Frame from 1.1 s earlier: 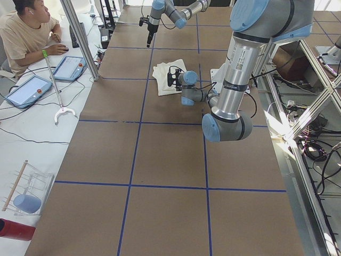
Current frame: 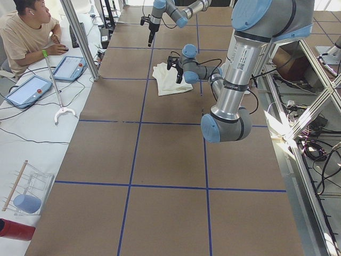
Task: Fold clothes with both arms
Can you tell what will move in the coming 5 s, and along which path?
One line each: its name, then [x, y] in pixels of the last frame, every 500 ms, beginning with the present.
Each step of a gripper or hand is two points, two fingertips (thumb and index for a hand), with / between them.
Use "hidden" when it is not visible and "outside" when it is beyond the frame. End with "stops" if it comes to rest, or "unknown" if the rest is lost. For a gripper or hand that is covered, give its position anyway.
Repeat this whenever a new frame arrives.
robot's left gripper: [177, 82]/[178, 71] [169, 84]/[173, 74] [158, 88]/[165, 79] [143, 109]/[154, 100] [142, 146]/[152, 133] [151, 169]/[159, 153] [159, 182]/[164, 163] stops
robot's right gripper: [149, 47]/[151, 41] [154, 44]/[154, 38] [159, 27]/[158, 22] [170, 12]/[169, 7] [183, 11]/[183, 6] [183, 6]/[183, 3] [178, 1]/outside stops

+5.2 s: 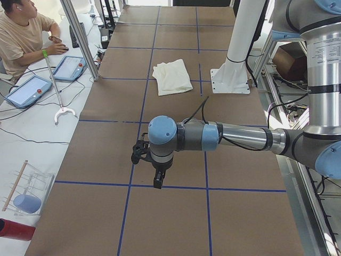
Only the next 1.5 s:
human hand on the left: [64, 45]/[69, 49] [59, 41]/[62, 43] [53, 38]/[55, 37] [40, 44]/[42, 46]
human hand on the right: [50, 38]/[57, 43] [52, 38]/[58, 43] [55, 38]/[59, 43] [59, 32]/[62, 39]

